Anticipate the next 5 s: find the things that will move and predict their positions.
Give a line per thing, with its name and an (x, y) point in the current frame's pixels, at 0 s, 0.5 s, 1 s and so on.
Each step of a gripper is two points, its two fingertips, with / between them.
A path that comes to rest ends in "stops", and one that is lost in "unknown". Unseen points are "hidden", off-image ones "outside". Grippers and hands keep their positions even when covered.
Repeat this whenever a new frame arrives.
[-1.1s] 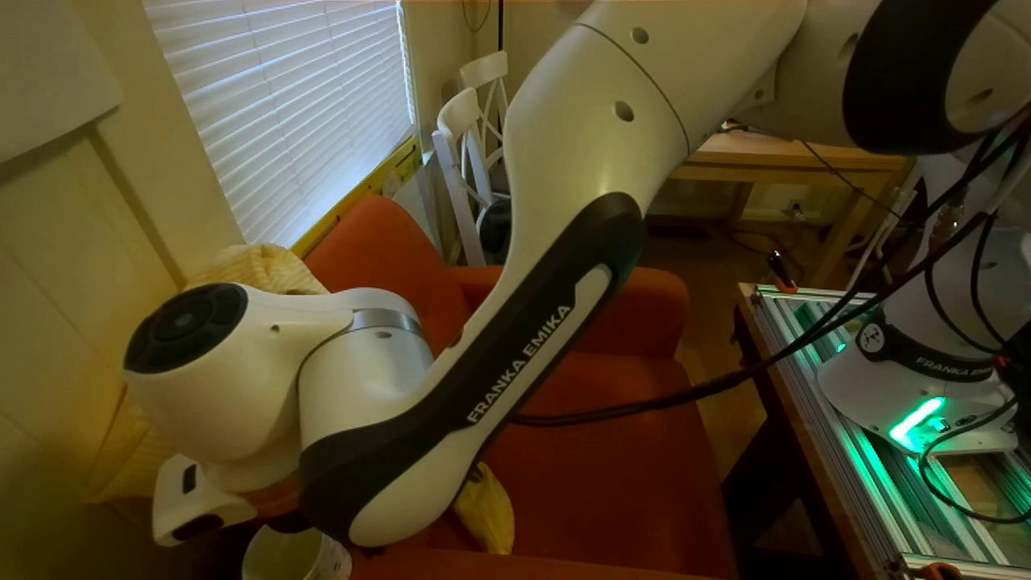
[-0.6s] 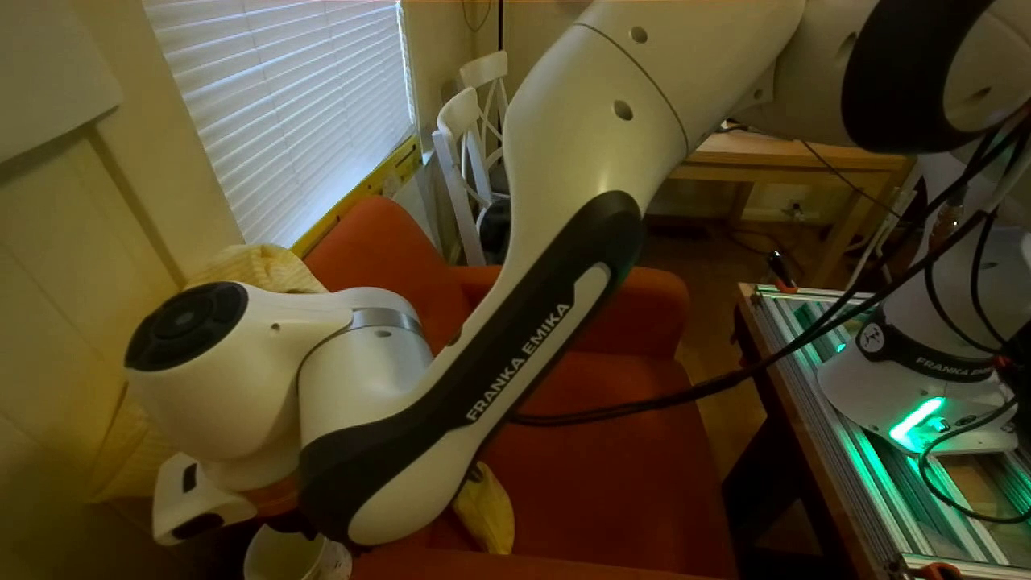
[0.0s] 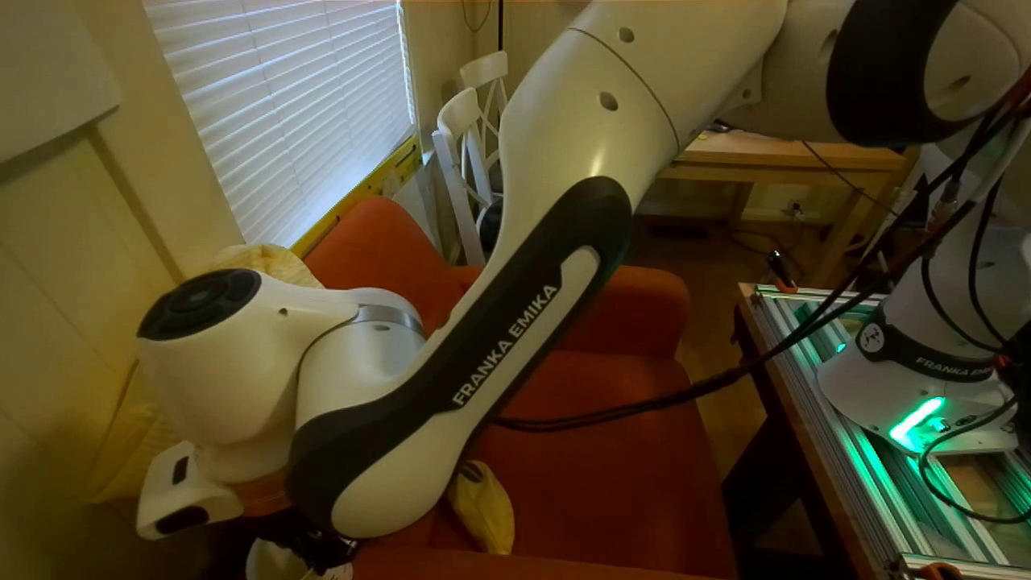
white paper cup: (303, 575) (298, 577) (295, 578) (295, 578) (301, 570) (317, 561) (339, 554) (352, 547) stops
gripper: (321, 559)/(324, 560) (311, 570)/(314, 572) (295, 562)/(331, 578) (296, 558)/(337, 576) (323, 557)/(328, 560) (342, 553)/(344, 554) (365, 547)/(367, 548) (377, 540)/(390, 545) (367, 527)/(414, 546) (381, 535)/(399, 541) (388, 542)/(390, 542)

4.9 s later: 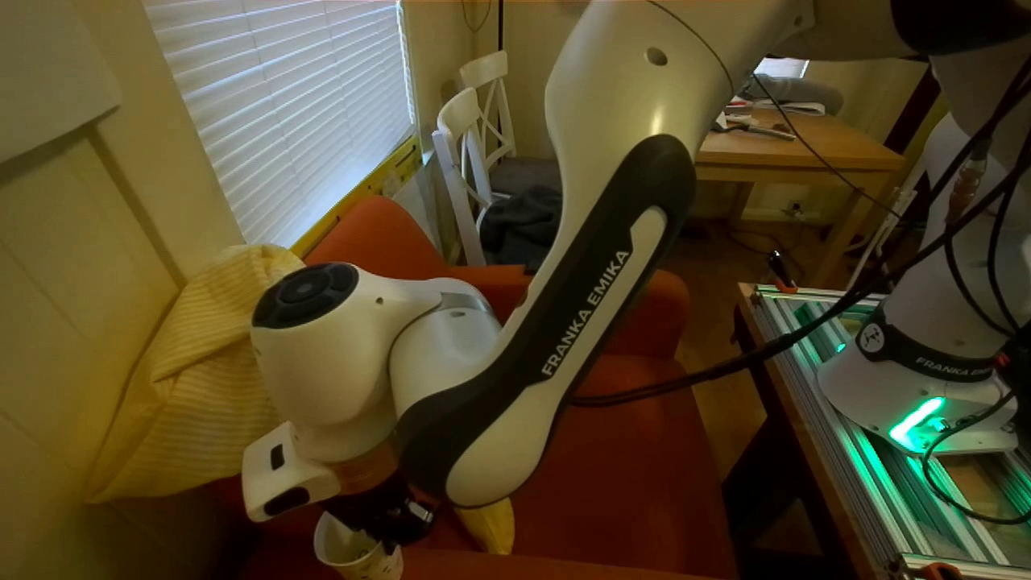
white paper cup: (359, 549) (350, 546) (343, 548) stops
gripper: (388, 542)/(390, 542) (381, 539)/(383, 539) (374, 541)/(376, 541) (360, 539)/(382, 546) (338, 531)/(396, 550) (326, 531)/(394, 553) (322, 537)/(392, 560) (323, 534)/(395, 558) (337, 521)/(399, 563) (360, 510)/(408, 568) (378, 469)/(400, 535)

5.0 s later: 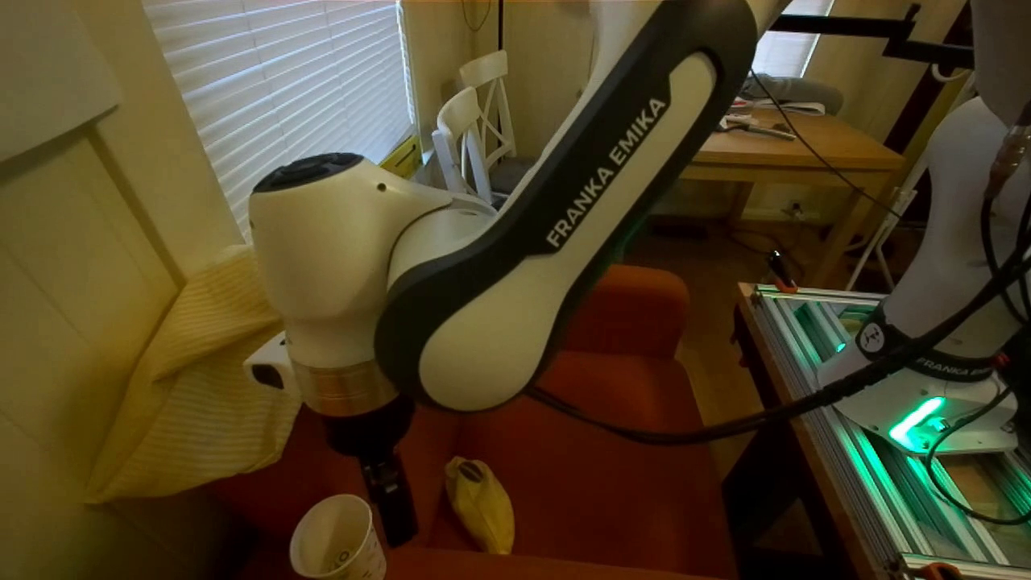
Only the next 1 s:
gripper: (378, 469)/(400, 535) (405, 453)/(419, 517) (445, 427)/(462, 488)

